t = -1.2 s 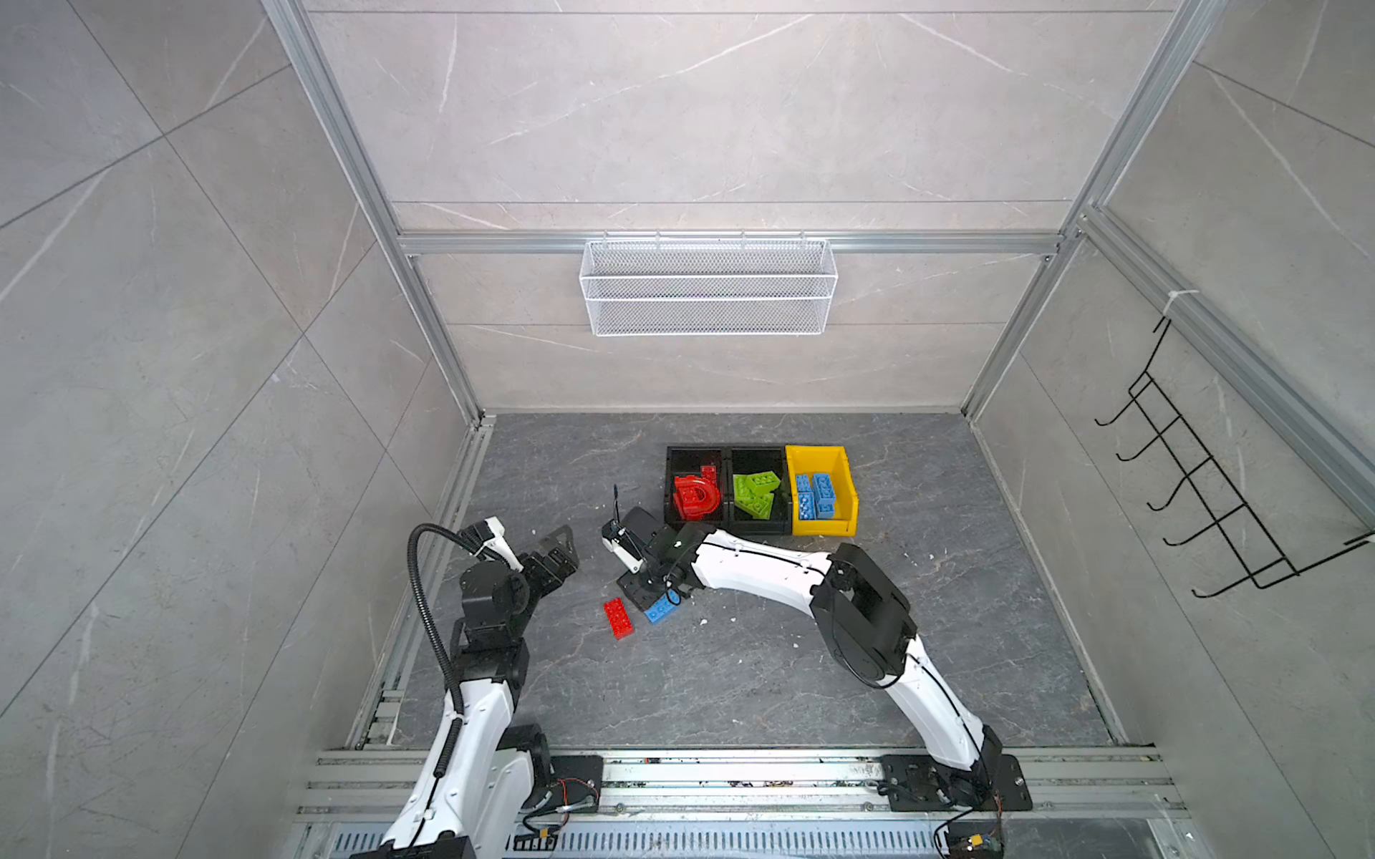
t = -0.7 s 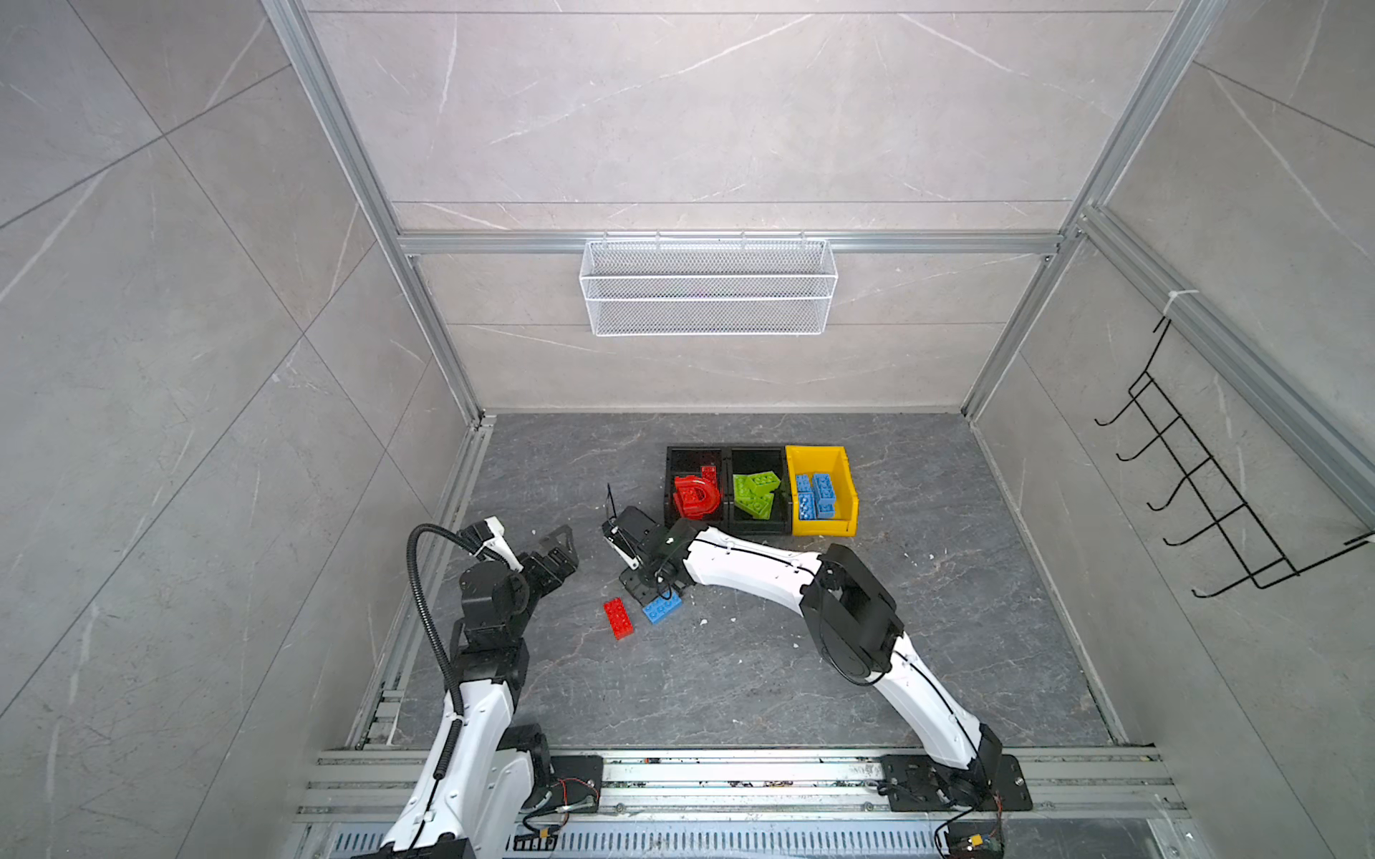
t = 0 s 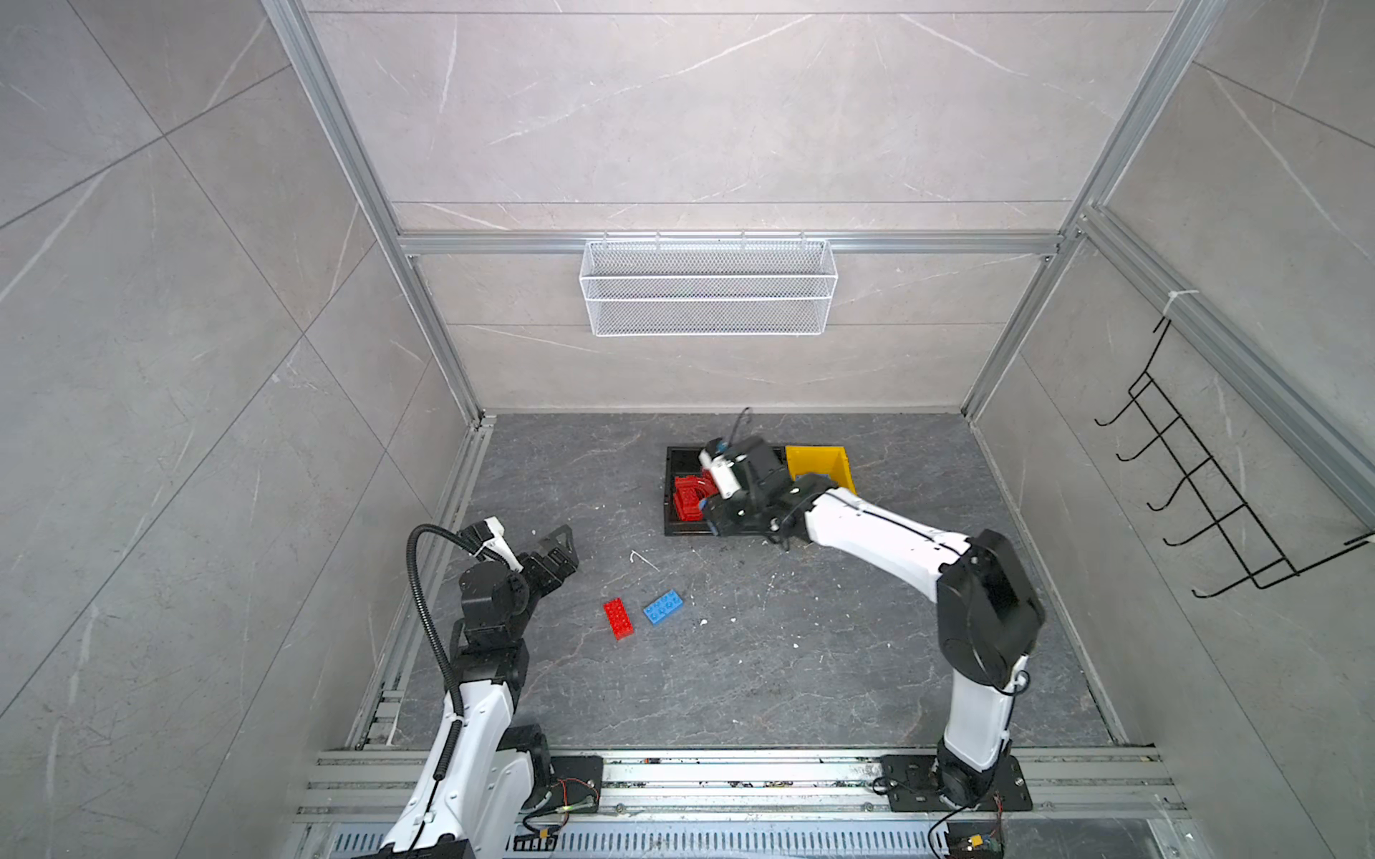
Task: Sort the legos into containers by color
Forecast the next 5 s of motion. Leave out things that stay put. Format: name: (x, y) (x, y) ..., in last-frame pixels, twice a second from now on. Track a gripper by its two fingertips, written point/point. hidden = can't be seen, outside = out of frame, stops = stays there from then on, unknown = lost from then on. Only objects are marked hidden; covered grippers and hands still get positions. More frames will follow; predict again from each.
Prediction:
blue lego brick: (664, 606) (664, 606) (664, 606) (664, 606) hidden hidden hidden hidden (808, 477) (812, 479) hidden
right gripper: (705, 518)/(709, 503) (789, 487)/(793, 468) (785, 489)/(791, 467) (704, 548)/(712, 526) (648, 615)/(666, 598) (650, 614)/(663, 600) (689, 578)/(698, 564) (778, 483)/(781, 466) (795, 475)/(799, 458) (801, 473)/(807, 450) (741, 497)/(746, 474)

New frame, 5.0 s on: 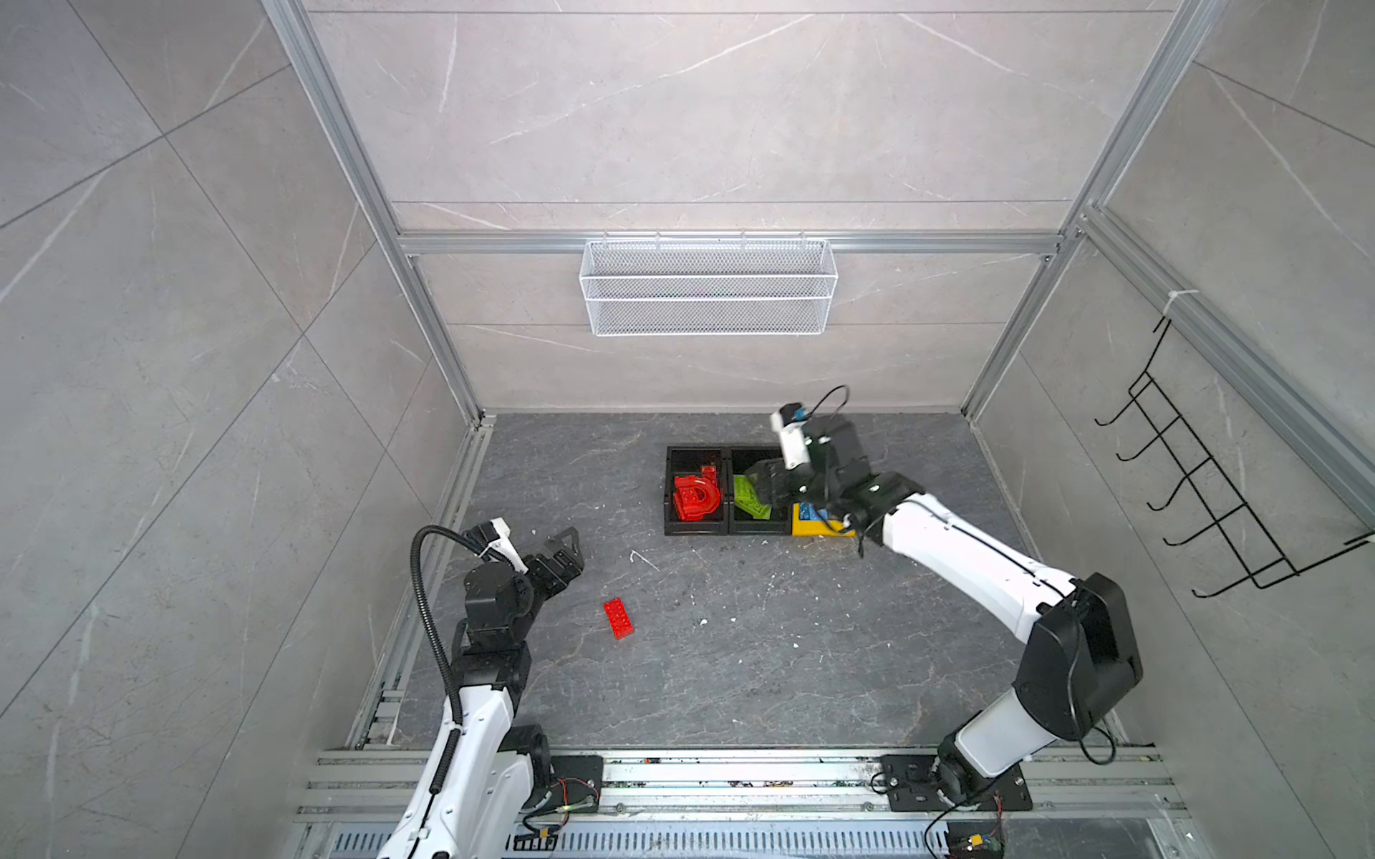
red lego brick: (619, 616) (619, 616) hidden hidden (684, 502) (692, 486) stops
left gripper: (574, 528)/(582, 565) (556, 537)/(571, 571) (552, 539)/(569, 573) (555, 538)/(572, 572) (559, 537)/(576, 571) (560, 537)/(578, 571) (552, 535)/(571, 571) (539, 533)/(558, 568) (546, 520)/(560, 554) (559, 530)/(569, 563) (567, 539)/(576, 569)
right gripper: (750, 487)/(754, 464) (614, 629)/(632, 608) (602, 625)/(614, 610) (632, 591)/(644, 576) (686, 518)/(692, 501) (693, 494)/(697, 479) (712, 497)/(717, 475) (844, 535)/(848, 506) (871, 552)/(877, 520) stops

